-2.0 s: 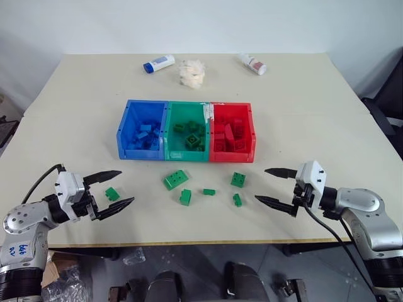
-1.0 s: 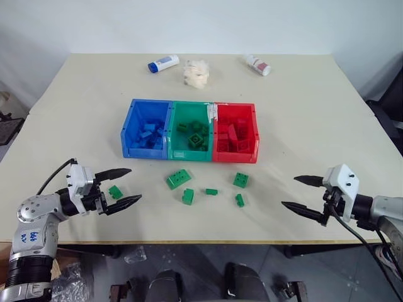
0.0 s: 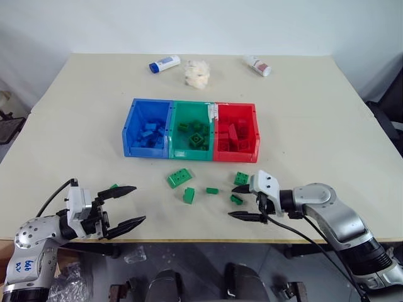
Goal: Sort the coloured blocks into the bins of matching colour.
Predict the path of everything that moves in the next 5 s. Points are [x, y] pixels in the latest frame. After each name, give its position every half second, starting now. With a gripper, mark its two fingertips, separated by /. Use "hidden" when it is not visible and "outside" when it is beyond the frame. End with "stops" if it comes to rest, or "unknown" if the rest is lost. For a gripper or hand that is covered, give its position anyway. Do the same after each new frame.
small narrow green block: [237, 199] [230, 193] [197, 127] stops
square green block: [241, 180] [239, 179] [239, 179] [239, 179] [239, 179] [239, 179] [231, 166] [219, 145] [185, 137] [178, 136] [178, 136]
left gripper: [137, 187]/[147, 216] [139, 181]/[148, 211] [142, 175]/[151, 203] [144, 171]/[153, 199] [146, 170]/[154, 198] [148, 170]/[156, 199] stops
right gripper: [231, 191]/[228, 214] [227, 189]/[225, 197] [193, 123]/[188, 132] [219, 150]/[210, 177] [265, 175]/[255, 200] [249, 174]/[239, 195] [232, 158]/[221, 175] [220, 138]/[209, 150] [202, 121]/[187, 140] [226, 147]/[214, 172] [263, 178]/[255, 205]

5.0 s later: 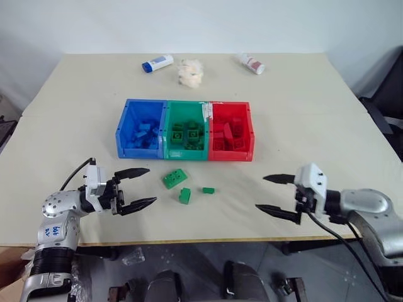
small narrow green block: [210, 191] [210, 191] [208, 188] [193, 144] [186, 132] [186, 133] [188, 133] [191, 133] [191, 133] hidden [190, 133]
medium green block: [186, 196] [186, 196] [186, 196] [186, 196] [186, 196] [186, 196] [188, 195] [190, 195] [192, 192] [195, 146] [197, 132]
left gripper: [150, 170]/[157, 198] [152, 181]/[161, 210] [150, 182]/[161, 211] [150, 182]/[162, 210] [148, 183]/[162, 210] [152, 185]/[167, 209] [168, 184]/[181, 205] [184, 183]/[195, 201] [195, 183]/[202, 197] [195, 139]/[205, 152] [196, 115]/[210, 136]
right gripper: [263, 178]/[255, 205] [207, 177]/[201, 203] [203, 184]/[201, 191] [192, 135]/[183, 149] [200, 132]/[190, 156] [222, 163]/[218, 191] [233, 171]/[229, 198] [244, 179]/[240, 206] [249, 179]/[243, 206] [259, 162]/[249, 187] [264, 153]/[252, 177]

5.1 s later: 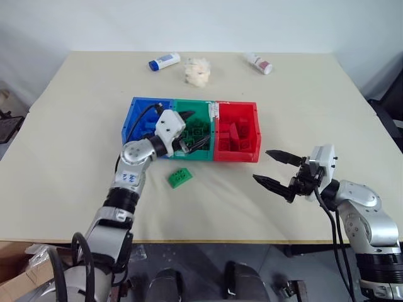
large rectangular green block: [181, 177] [181, 177] [181, 177] [182, 177] [191, 158] [198, 127] stops
square green block: hidden hidden [117, 189] hidden hidden hidden [117, 189] [117, 189] [117, 189] [137, 172] [161, 151]
left gripper: [196, 112]/[211, 135] [182, 140]/[197, 165] [171, 161]/[184, 185] [175, 173]/[182, 188] [184, 155]/[189, 166] [185, 128]/[194, 144] [171, 135]/[184, 160] [135, 159]/[153, 182] [104, 181]/[125, 200] [131, 163]/[148, 179] [160, 143]/[172, 156]
right gripper: [265, 152]/[253, 175] [259, 154]/[249, 179] [253, 157]/[245, 183] [253, 161]/[245, 188] [259, 163]/[250, 189] [263, 164]/[253, 190] [263, 165]/[253, 191] [260, 163]/[253, 190] [258, 161]/[254, 189] stops

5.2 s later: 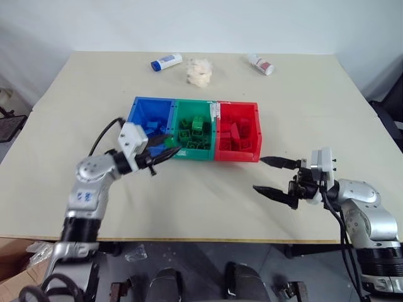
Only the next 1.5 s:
square green block: [171, 142] [198, 123] [196, 139] [193, 139]
left gripper: [172, 135]/[181, 147] [203, 113]/[212, 130] [175, 117]/[190, 140] [125, 161]/[140, 183]
right gripper: [259, 159]/[253, 186] [265, 154]/[252, 177] [264, 146]/[253, 171] [269, 153]/[261, 177]

